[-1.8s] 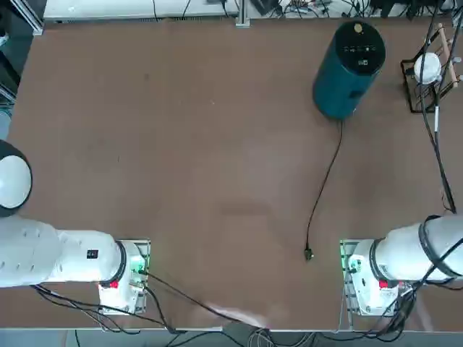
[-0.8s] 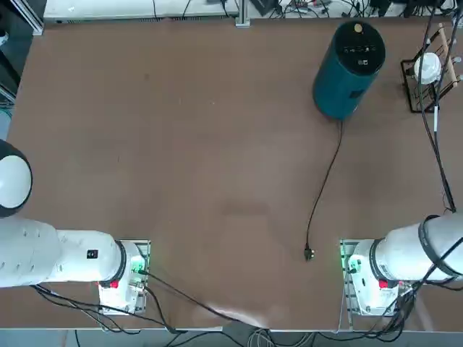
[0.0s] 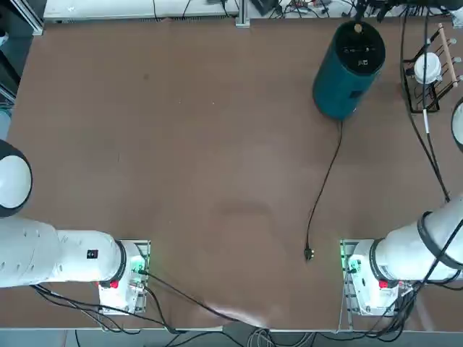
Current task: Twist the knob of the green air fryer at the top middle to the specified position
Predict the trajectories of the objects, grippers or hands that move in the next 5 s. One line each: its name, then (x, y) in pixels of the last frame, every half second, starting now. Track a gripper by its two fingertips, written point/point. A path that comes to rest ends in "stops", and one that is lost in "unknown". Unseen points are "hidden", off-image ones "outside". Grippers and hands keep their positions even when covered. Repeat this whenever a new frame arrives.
right gripper: (357, 20)/(378, 22) (350, 21)/(369, 23) (350, 23)/(366, 25) (350, 25)/(367, 27) (352, 27)/(366, 29) stops

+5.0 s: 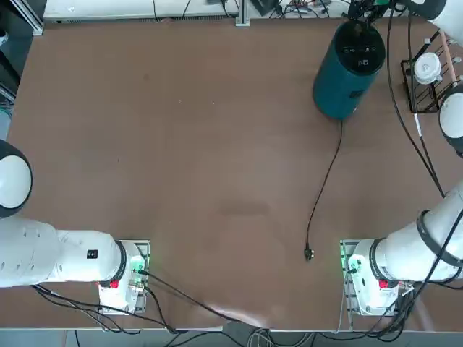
right gripper: (354, 27)/(363, 29) (354, 26)/(363, 28) (355, 26)/(363, 28) (356, 27)/(362, 27) (356, 28)/(361, 26) (357, 30)/(360, 25) (359, 31)/(358, 25) (360, 31)/(357, 24) (359, 29)/(356, 21) (360, 24)/(357, 16) (365, 14)/(364, 6)

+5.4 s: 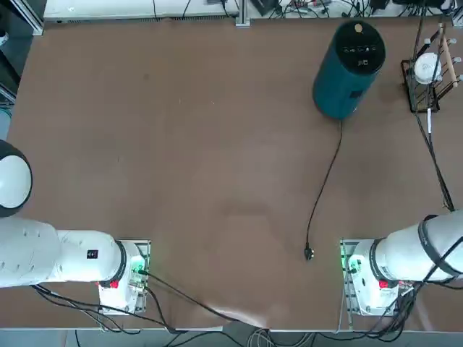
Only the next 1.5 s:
right gripper: (372, 13)/(376, 6) (386, 12)/(406, 12) (394, 14)/(422, 16) (396, 13)/(424, 15)

